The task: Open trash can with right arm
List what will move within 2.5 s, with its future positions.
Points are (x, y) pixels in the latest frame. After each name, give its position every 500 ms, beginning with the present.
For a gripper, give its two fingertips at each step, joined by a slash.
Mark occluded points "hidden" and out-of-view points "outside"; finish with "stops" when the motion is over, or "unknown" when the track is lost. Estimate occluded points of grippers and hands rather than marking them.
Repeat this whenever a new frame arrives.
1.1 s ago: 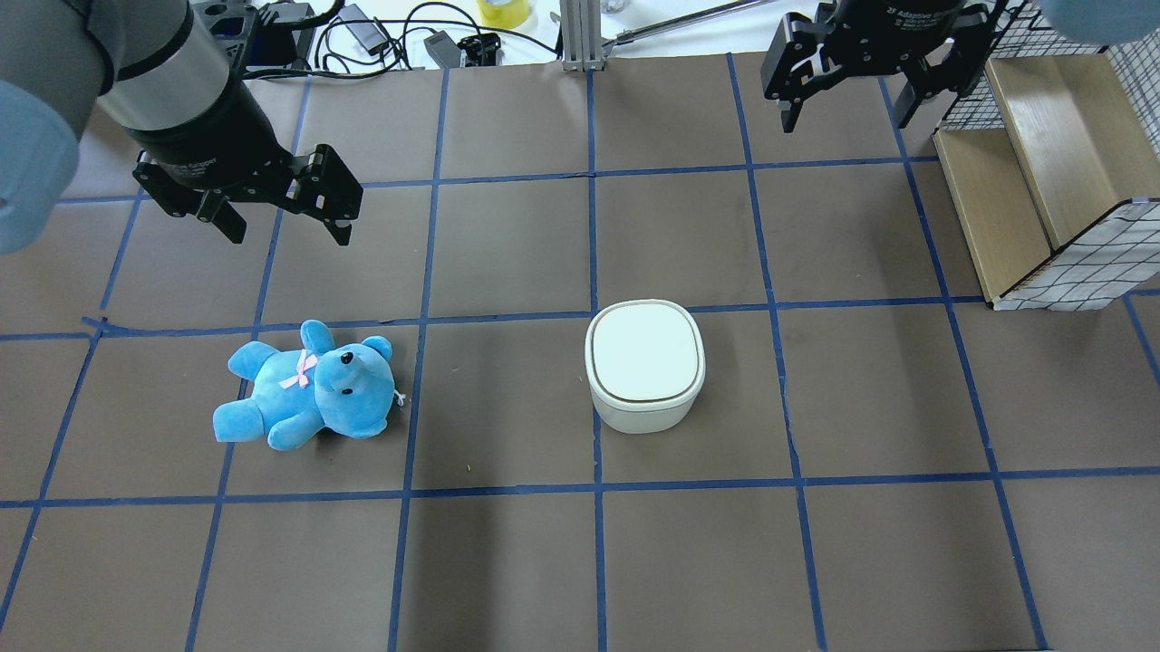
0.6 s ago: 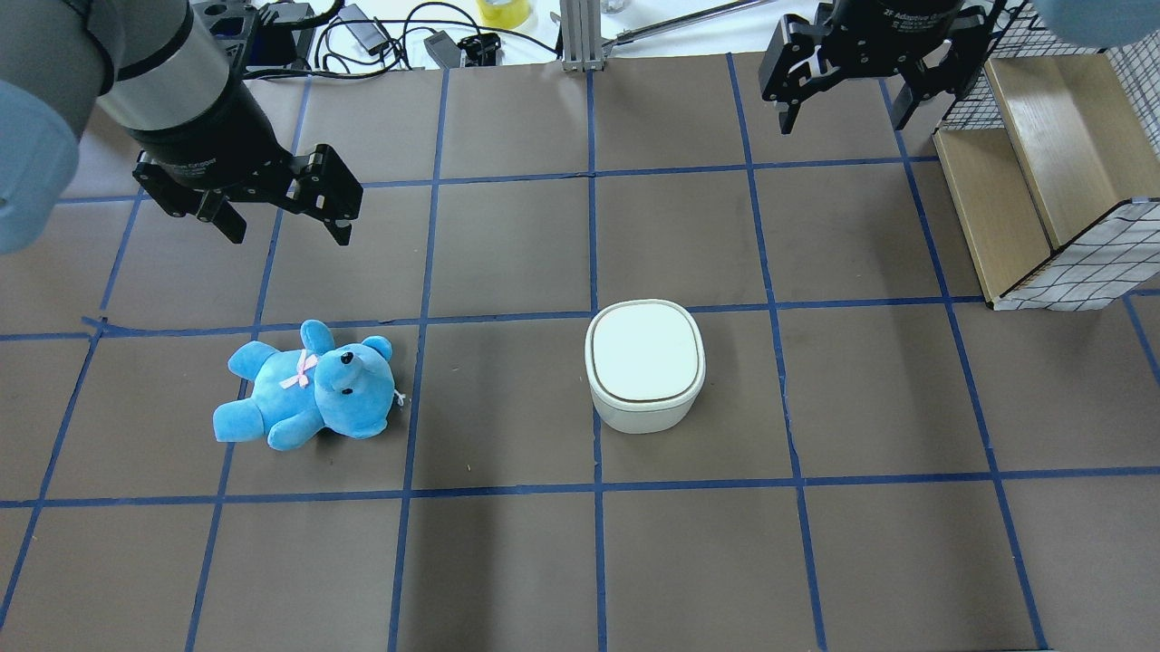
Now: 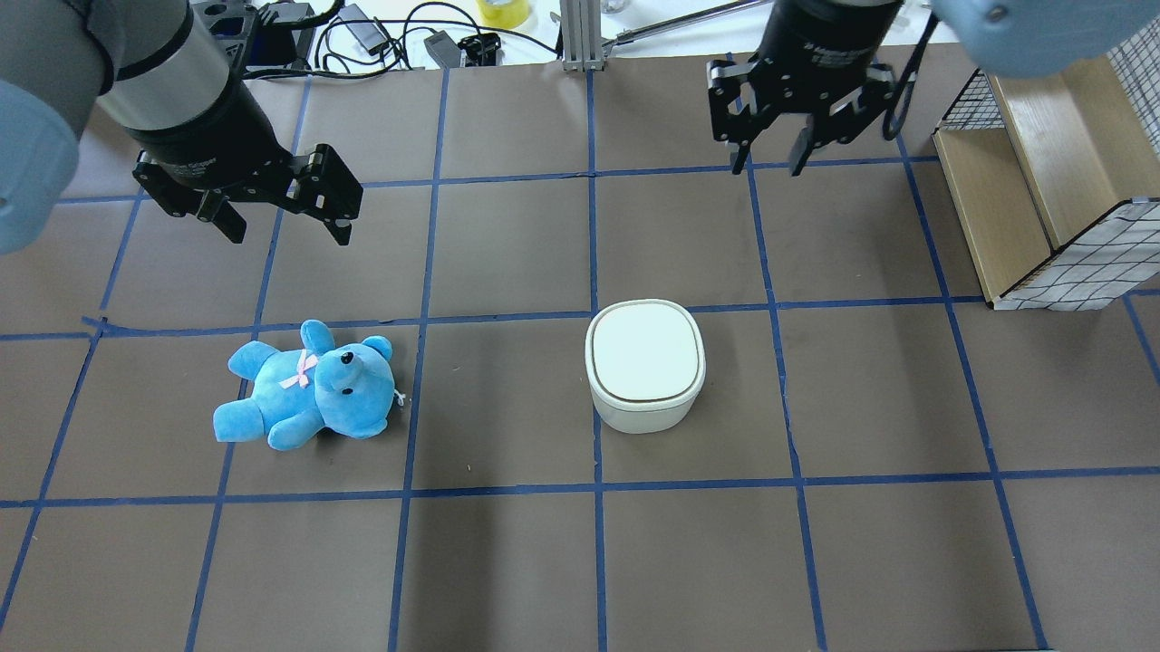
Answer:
robot's right gripper: (732, 169)/(791, 171) (672, 262)/(672, 262) (664, 324)/(664, 324) (668, 341)/(668, 341) (666, 340)/(672, 340) (663, 276)/(728, 279)

